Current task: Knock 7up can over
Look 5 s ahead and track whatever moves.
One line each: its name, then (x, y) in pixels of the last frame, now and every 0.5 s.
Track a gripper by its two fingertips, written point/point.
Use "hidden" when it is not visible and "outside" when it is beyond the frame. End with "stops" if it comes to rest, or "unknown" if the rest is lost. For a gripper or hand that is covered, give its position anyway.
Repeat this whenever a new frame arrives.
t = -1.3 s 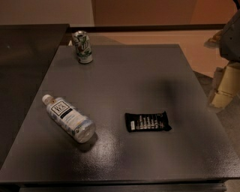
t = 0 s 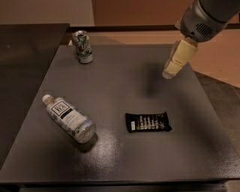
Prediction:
green and silver 7up can: (83, 47) (83, 47) (83, 47) (83, 47) (83, 47) (83, 47) (83, 47) (83, 47) (86, 44) (91, 40) (95, 36)
robot gripper with beige fingers: (167, 76)/(166, 66) (140, 61)/(140, 53) (118, 51)/(119, 43) (101, 50)/(104, 41) (89, 50)/(92, 42) (81, 51)/(84, 42) (76, 51)/(78, 43) (71, 51)/(73, 43) (73, 47)/(75, 39) (79, 40)/(81, 33) (85, 34)/(87, 27)

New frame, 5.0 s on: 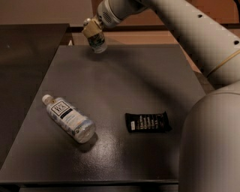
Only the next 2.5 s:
green and silver 7up can: (95, 36) (106, 45) (117, 54) (126, 61) (128, 64) (129, 65)
robot gripper with beige fingers: (85, 34)/(87, 27) (96, 46)/(97, 38) (108, 57)/(108, 49) (119, 67)/(118, 58) (123, 71)/(121, 62) (124, 73)/(123, 63)

